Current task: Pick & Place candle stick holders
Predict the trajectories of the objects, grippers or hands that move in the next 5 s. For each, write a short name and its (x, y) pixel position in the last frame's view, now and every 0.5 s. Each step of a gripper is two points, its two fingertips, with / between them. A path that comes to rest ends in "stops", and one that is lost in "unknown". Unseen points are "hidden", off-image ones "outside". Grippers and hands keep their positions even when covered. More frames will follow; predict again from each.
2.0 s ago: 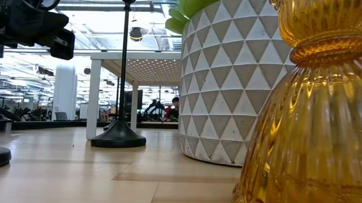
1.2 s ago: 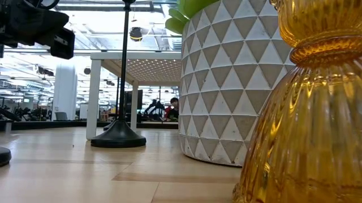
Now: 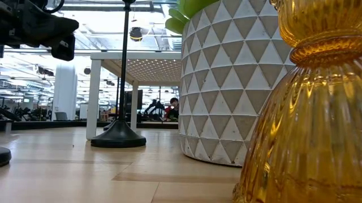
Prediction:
black candlestick holder: (118, 96) (118, 96) (118, 96) (118, 96) (118, 96) (118, 96) (118, 96) (118, 96) (119, 92) (123, 81) (141, 42)
robot's left gripper: (77, 22)/(77, 21) (77, 22)/(77, 21) (93, 49)/(93, 49) (90, 59)/(90, 59) (89, 79)/(96, 78) (103, 84)/(112, 81) (110, 86)/(118, 83) (117, 90)/(125, 88) (120, 89)/(122, 89) (128, 73)/(128, 73) (148, 33)/(148, 33)

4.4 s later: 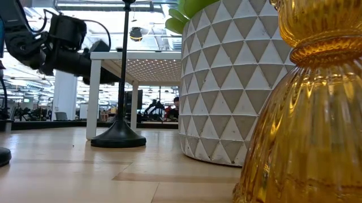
black candlestick holder: (119, 89) (137, 49) (151, 26) (154, 25) (158, 27) stops
robot's left gripper: (126, 81)/(126, 81) (142, 46)/(143, 46) (158, 24)/(158, 23) (161, 19)/(161, 19) (167, 25)/(167, 25) (167, 26)/(167, 25) (167, 25)/(167, 25) (167, 24)/(168, 23) (167, 25)/(168, 24) (162, 29)/(164, 25) (148, 17)/(150, 12)

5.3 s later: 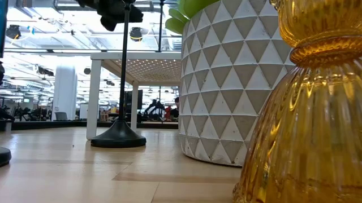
black candlestick holder: (122, 73) (122, 73) (122, 73) (122, 73) (122, 73) (122, 73) (122, 73) (122, 72) (124, 70) (132, 39) (131, 23)
robot's left gripper: (140, 21)/(140, 17) (121, 0)/(120, 0) outside outside outside (125, 11)/(117, 2) (140, 24)/(130, 12) (139, 20)/(136, 16) (141, 24)/(141, 23) outside outside
robot's right gripper: (282, 45)/(282, 45) (282, 45)/(282, 45) (283, 46)/(283, 46) (283, 49)/(283, 49) (285, 53)/(285, 53) stops

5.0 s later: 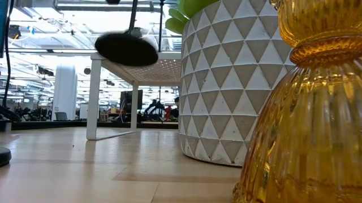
black candlestick holder: (131, 23) (134, 22) (137, 21) (139, 21) (139, 23) stops
robot's left gripper: outside outside outside (148, 1)/(148, 1) (148, 2)/(149, 1) (151, 5)/(151, 4) (151, 8)/(152, 5) (149, 7)/(151, 1) outside outside outside

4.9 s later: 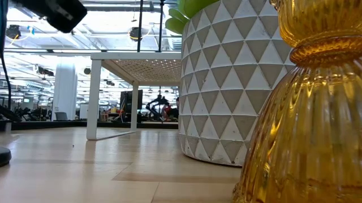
black candlestick holder: (4, 156) (4, 156) (4, 156) (4, 156) (4, 156) (3, 138) (5, 158) stops
robot's left gripper: outside (7, 8)/(6, 7) outside outside outside outside (33, 36)/(7, 25) outside outside outside outside

